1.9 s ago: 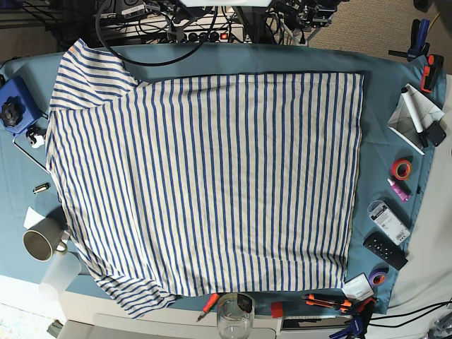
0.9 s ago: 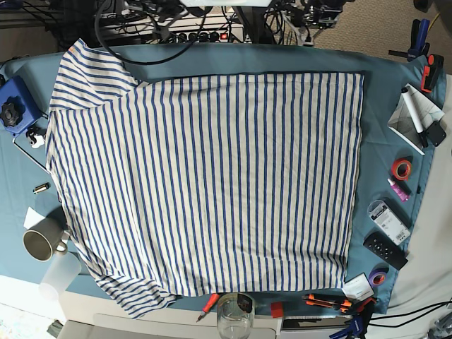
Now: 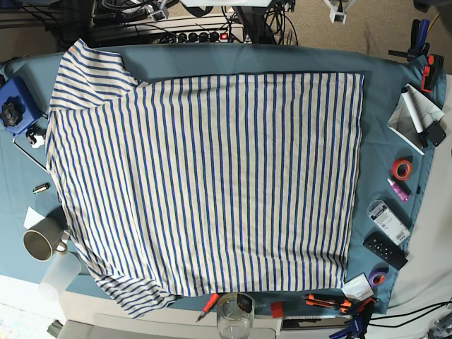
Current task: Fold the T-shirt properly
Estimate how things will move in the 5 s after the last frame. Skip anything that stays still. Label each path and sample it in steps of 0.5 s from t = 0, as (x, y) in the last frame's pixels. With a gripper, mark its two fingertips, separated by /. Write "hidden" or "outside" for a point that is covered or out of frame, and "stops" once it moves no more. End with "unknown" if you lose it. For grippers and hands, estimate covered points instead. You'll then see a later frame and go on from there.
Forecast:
robot's left gripper: (324, 3)/(323, 3) outside (357, 28)/(356, 28) (366, 42)/(365, 42) (366, 42)/(365, 42) (366, 43)/(365, 42) (367, 43)/(366, 43) (367, 46)/(366, 46) (375, 79)/(362, 77) (374, 82)/(362, 81) (371, 84)/(360, 84)
robot's right gripper: outside outside (137, 21)/(137, 22) (134, 29)/(115, 36) (68, 59)/(49, 59) (66, 59)/(50, 56) (70, 62)/(54, 59) (73, 61)/(60, 57) stops

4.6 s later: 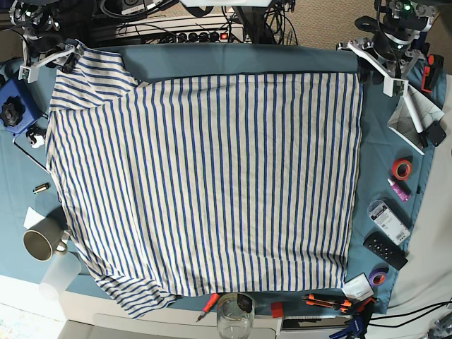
blue and white striped T-shirt: (201, 179) (201, 179) (201, 179) (201, 179) (200, 180) (199, 181) (196, 177) (191, 170) stops
robot's left gripper: (374, 86)/(361, 85) (368, 90)/(357, 90) (366, 93)/(354, 92) (363, 97)/(353, 97) (353, 91)/(349, 91) (338, 83)/(336, 83) (341, 77)/(340, 77) (377, 76)/(376, 76) (345, 78)/(332, 73) (334, 74)/(321, 71) (329, 71)/(317, 69)
robot's right gripper: (76, 63)/(62, 59) (76, 63)/(62, 59) (76, 63)/(62, 59) (76, 63)/(62, 59) (78, 66)/(65, 62) (72, 65)/(71, 65) (39, 86)/(38, 86) (20, 70)/(19, 70) (21, 69)/(21, 69) stops

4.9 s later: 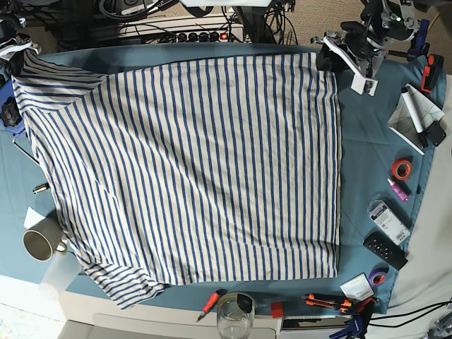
blue and white striped T-shirt: (189, 168) (189, 168) (191, 166) (195, 162) (198, 164) (200, 178) (202, 186) (200, 192) (200, 196) (201, 199) (201, 201)
robot's left gripper: (331, 73)/(319, 71) (311, 68)/(309, 68) (341, 64)/(339, 64) (363, 53)/(362, 53) (369, 66)/(367, 66) (380, 99)/(378, 99) (361, 117)/(360, 117) (361, 146)/(359, 145) (363, 179)/(362, 178) (348, 203)/(346, 202) (354, 206)/(353, 206)
robot's right gripper: (23, 67)/(22, 67) (23, 67)/(22, 67) (29, 75)/(28, 75) (31, 71)/(30, 71) (27, 80)/(26, 79) (41, 112)/(40, 112) (37, 139)/(37, 139) (29, 150)/(28, 150) (59, 183)/(58, 183) (58, 187)/(58, 187) (53, 189)/(52, 189)

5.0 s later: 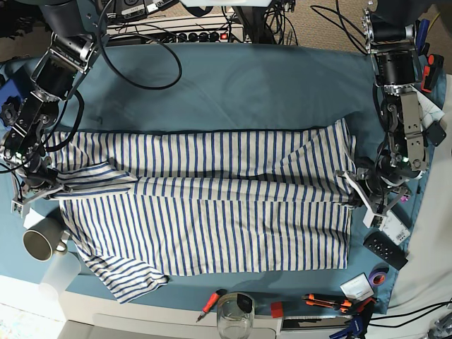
blue and white striped T-shirt: (201, 201) (201, 201) (201, 201) (201, 201) (201, 201) (201, 201) (201, 201) (201, 201) (203, 200) (210, 195) (219, 174)
robot's left gripper: (354, 206)/(353, 206) (352, 207)/(351, 206) (361, 201)/(346, 198) (356, 179)/(341, 177) (350, 164)/(336, 163) (333, 160)/(319, 158) (327, 161)/(314, 158) (333, 162)/(321, 158) (334, 157)/(333, 156) (358, 157)/(356, 156) (373, 128)/(371, 128)
robot's right gripper: (53, 189)/(52, 189) (51, 192)/(50, 192) (54, 201)/(44, 196) (51, 198)/(41, 193) (36, 171)/(28, 165) (31, 163)/(23, 157) (53, 149)/(45, 143) (58, 146)/(50, 139) (58, 136)/(57, 136) (53, 134)/(52, 133) (61, 110)/(60, 110)

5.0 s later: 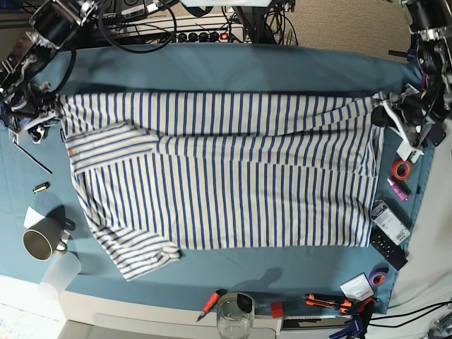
blue and white striped T-shirt: (219, 174) (219, 149) stops
small white plastic package: (389, 222) (391, 221) (391, 221) (391, 221) (391, 221) (391, 221) (391, 221) (391, 221) (391, 221) (386, 216) (384, 212)
robot's left gripper: (373, 128)/(371, 128) (380, 100)/(378, 99) (382, 99)/(374, 96) (381, 101)/(371, 98) (377, 123)/(365, 116) (392, 176)/(378, 170) (369, 205)/(351, 198) (380, 230)/(363, 228) (369, 214)/(353, 213) (360, 214)/(345, 213) (391, 246)/(378, 247)
robot's right gripper: (61, 110)/(60, 110) (57, 83)/(56, 83) (57, 83)/(56, 83) (58, 82)/(54, 81) (59, 90)/(56, 89) (44, 137)/(40, 136) (73, 163)/(69, 162) (77, 188)/(73, 187) (68, 199)/(64, 198) (82, 207)/(71, 205) (91, 212)/(78, 213)

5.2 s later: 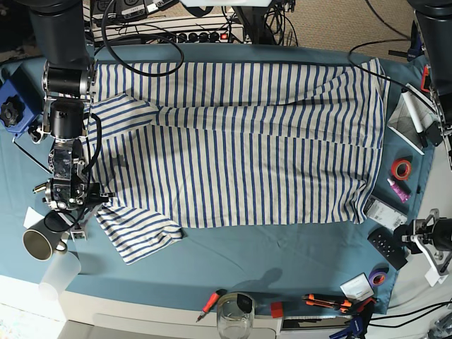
robot's left gripper: (408, 241)/(395, 242) (400, 244)/(388, 244) (393, 244)/(380, 245) (380, 239)/(367, 239) (365, 233)/(352, 233) (375, 231)/(362, 231) (375, 232)/(362, 232) (375, 231)/(362, 231) (370, 204)/(358, 204) (363, 219)/(349, 217) (362, 212)/(361, 212)
robot's right gripper: (93, 197)/(80, 198) (88, 189)/(88, 189) (103, 196)/(102, 196) (112, 169)/(111, 170) (96, 153)/(94, 153) (65, 177)/(54, 179) (77, 181)/(66, 180) (112, 181)/(99, 180) (106, 181)/(93, 180) (106, 181)/(93, 180) (101, 181)/(96, 180)

